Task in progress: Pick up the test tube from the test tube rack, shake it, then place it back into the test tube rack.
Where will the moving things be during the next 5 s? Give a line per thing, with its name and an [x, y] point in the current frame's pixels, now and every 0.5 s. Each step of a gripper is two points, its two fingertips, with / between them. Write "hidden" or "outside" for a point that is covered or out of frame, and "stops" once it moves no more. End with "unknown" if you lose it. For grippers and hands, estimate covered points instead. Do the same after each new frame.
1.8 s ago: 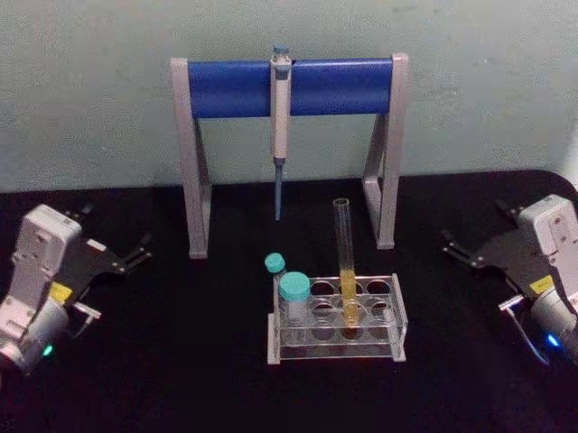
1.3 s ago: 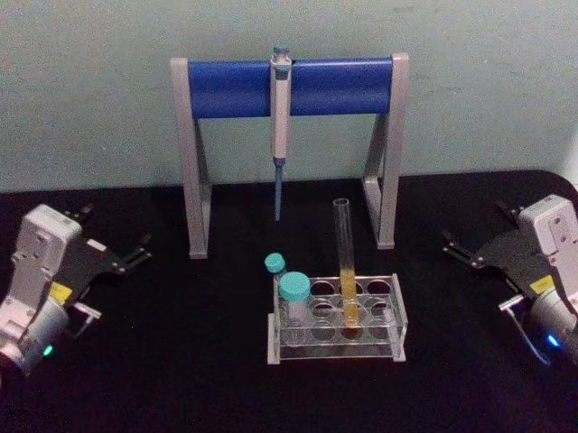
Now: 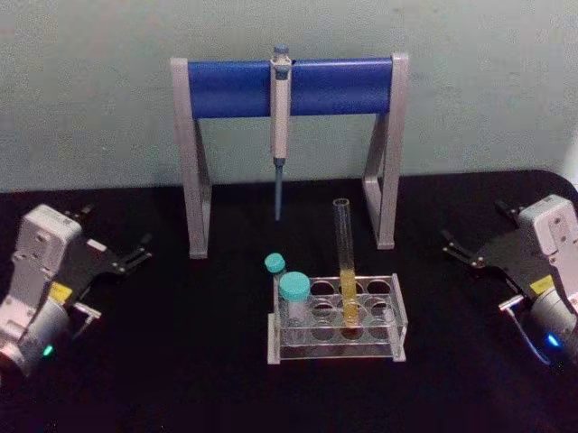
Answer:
robot's right gripper: [448, 231]/[500, 203] [448, 231]/[500, 203] [442, 234]/[493, 205] [406, 251]/[453, 219] [371, 266]/[412, 231] [344, 271]/[381, 236] [328, 258]/[363, 224] [320, 256]/[354, 221] [320, 258]/[354, 223] [324, 252]/[348, 227] [334, 244]/[342, 235]

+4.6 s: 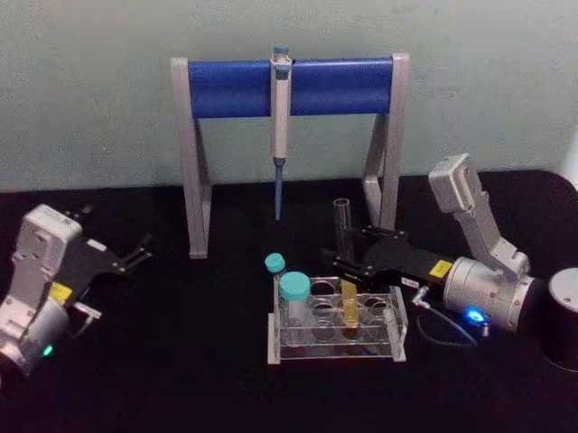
glass test tube with yellow liquid: [347, 268] [348, 265] [349, 262] [355, 248] [359, 221] [358, 199] [360, 197] [376, 206] [370, 232] [351, 211] [370, 191]
robot's right gripper: [326, 250]/[347, 229] [334, 244]/[342, 235] [334, 243]/[343, 235] [343, 231]/[352, 223] [351, 202]/[361, 193] [343, 181]/[353, 172] [346, 181]/[355, 171] [370, 185]/[380, 175] [354, 220]/[363, 209] [337, 190]/[347, 180] [359, 172]/[370, 163]

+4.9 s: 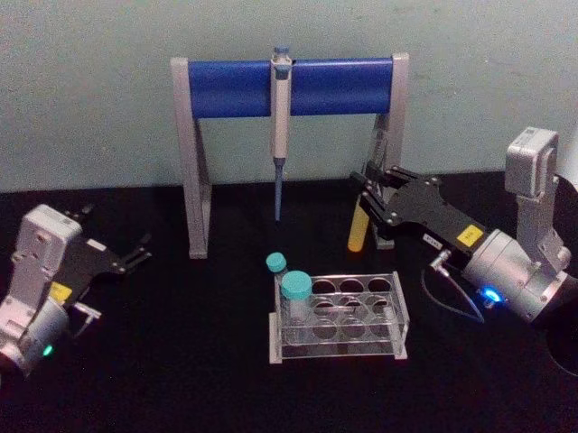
glass test tube with yellow liquid: [368, 190] [374, 191] [394, 208] [366, 238] [367, 220] [369, 202] [371, 192] [372, 193] [390, 207] [377, 236] [347, 212]
robot's right gripper: [358, 172]/[369, 164] [363, 172]/[374, 164] [382, 193]/[392, 184] [354, 219]/[363, 209] [347, 183]/[357, 174] [361, 173]/[371, 164] [360, 174]/[370, 165] [360, 175]/[371, 166] [382, 186]/[393, 177] [364, 216]/[374, 206] [336, 194]/[346, 184]

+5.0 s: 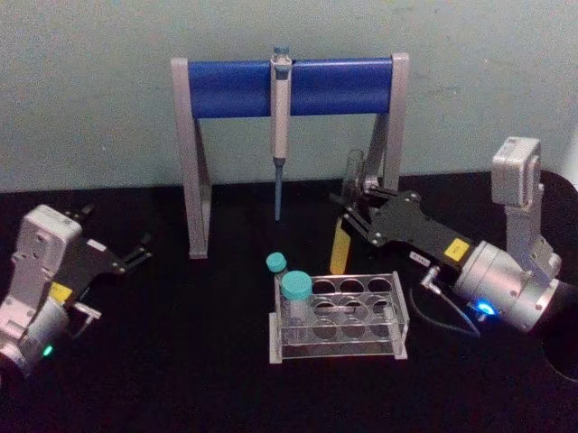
glass test tube with yellow liquid: [347, 212] [360, 194] [362, 195] [364, 201] [366, 221] [367, 225] [362, 228] [357, 243] [356, 256] [356, 264] [358, 267]
robot's right gripper: [336, 194]/[346, 184] [349, 177]/[359, 168] [352, 176]/[362, 168] [353, 183]/[363, 174] [356, 205]/[366, 196] [355, 206]/[365, 197] [351, 208]/[360, 200] [346, 224]/[355, 216] [345, 238]/[354, 229] [345, 245]/[354, 237] [346, 248]/[355, 240]

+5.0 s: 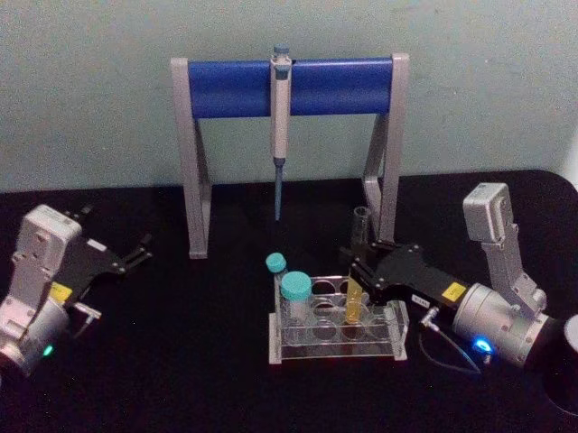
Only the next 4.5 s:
glass test tube with yellow liquid: [358, 267] [354, 267] [346, 267] stops
robot's right gripper: [346, 248]/[355, 240] [345, 249]/[354, 241] [338, 253]/[357, 236] [330, 260]/[366, 229] [342, 262]/[380, 227] [410, 252]/[461, 227] [426, 277]/[478, 261] stops

